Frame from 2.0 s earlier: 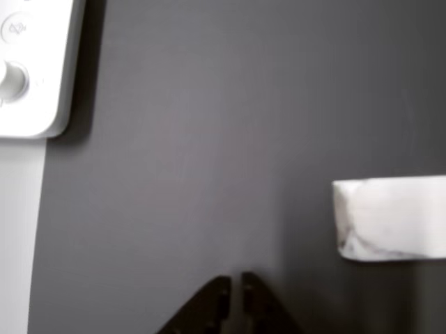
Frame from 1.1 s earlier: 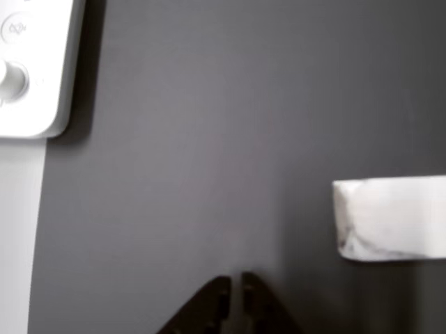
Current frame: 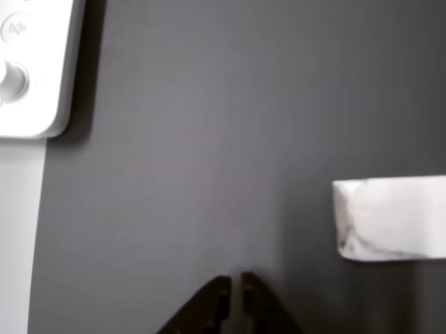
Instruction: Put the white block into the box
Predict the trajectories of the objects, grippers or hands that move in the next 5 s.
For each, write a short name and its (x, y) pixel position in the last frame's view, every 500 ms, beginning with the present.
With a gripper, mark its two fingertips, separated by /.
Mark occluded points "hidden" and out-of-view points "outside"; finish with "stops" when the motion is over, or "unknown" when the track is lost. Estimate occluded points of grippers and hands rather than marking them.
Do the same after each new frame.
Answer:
white block: (408, 219) (397, 213) (337, 216) (276, 219) (229, 222) (225, 225) (208, 221) (199, 219) (188, 219) (164, 238) (166, 249)
black gripper: (226, 277)/(247, 273) (226, 277)/(247, 273) (226, 277)/(247, 274) (226, 278)/(247, 274) (226, 278)/(247, 275) (226, 278)/(247, 275) (226, 278)/(247, 273) (176, 280)/(247, 272) (49, 286)/(246, 271) (45, 287)/(246, 271) (45, 287)/(246, 271)

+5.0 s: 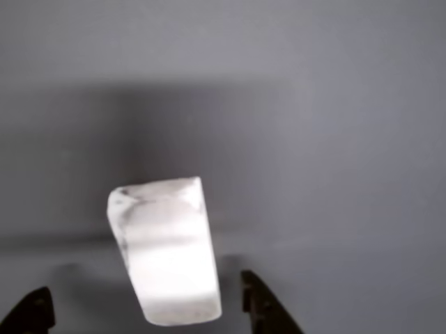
white block: (166, 249) (163, 257) (179, 260) (198, 257) (206, 254) (208, 253) (208, 253) (208, 253) (208, 254) (208, 254) (210, 247)
black gripper: (45, 287)/(246, 271) (61, 283)/(245, 270) (105, 274)/(246, 269) (143, 269)/(249, 270) (155, 269)/(252, 273) (157, 270)/(254, 274) (157, 270)/(254, 274) (157, 270)/(253, 274) (157, 271)/(253, 274) (157, 271)/(253, 274) (141, 272)/(250, 273)

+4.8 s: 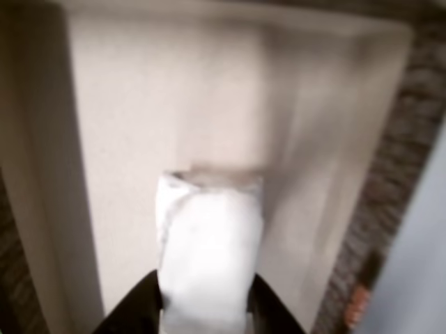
white block: (208, 254) (212, 237) (220, 225) (247, 224) (354, 265) hidden hidden hidden hidden hidden hidden
black gripper: (157, 271)/(253, 274) (118, 273)/(246, 271) (113, 273)/(246, 271) (115, 272)/(246, 271) (142, 270)/(247, 271) (224, 277)/(247, 273) stops

